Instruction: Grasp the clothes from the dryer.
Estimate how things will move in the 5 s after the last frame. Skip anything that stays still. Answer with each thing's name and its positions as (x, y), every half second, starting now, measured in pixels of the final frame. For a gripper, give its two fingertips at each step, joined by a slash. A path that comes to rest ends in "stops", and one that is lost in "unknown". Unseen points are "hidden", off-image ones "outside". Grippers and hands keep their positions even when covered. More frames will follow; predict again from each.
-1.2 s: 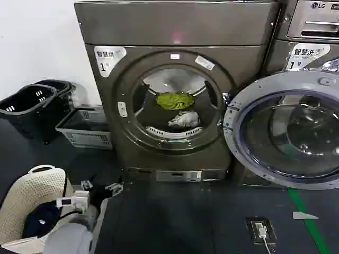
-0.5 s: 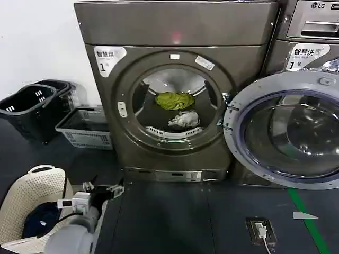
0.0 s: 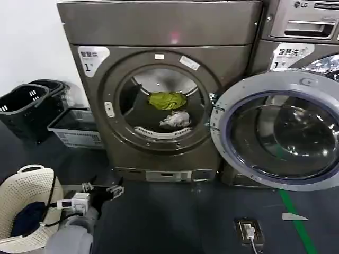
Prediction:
light gray cloth: (176, 120) (167, 120) (162, 120) (162, 122) (162, 128) (161, 133) (160, 140) (159, 146) (158, 155) (157, 165) (158, 165)
left gripper: (96, 175)/(122, 178) (96, 174)/(122, 177) (98, 173)/(124, 176) (100, 172)/(126, 175) (102, 171)/(129, 174) (104, 169)/(130, 172) (104, 169)/(131, 173) (105, 169)/(131, 173) (106, 171)/(132, 175) (107, 173)/(132, 176) (118, 161)/(140, 164)

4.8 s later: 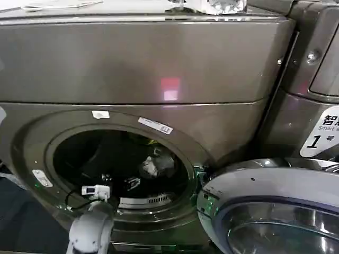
light gray cloth: (158, 165) (157, 166) (157, 166) (157, 166) (157, 166) (157, 166) (163, 164) (165, 160) (160, 154) (153, 145) (150, 142)
left gripper: (112, 169)/(136, 172) (127, 148)/(147, 151) (143, 158)/(159, 150) (146, 160)/(161, 152) (147, 166)/(161, 157) (150, 171)/(164, 161) (158, 168)/(167, 161) (161, 162)/(166, 158) (156, 155)/(160, 153) (148, 144)/(152, 144) (144, 139)/(148, 141)

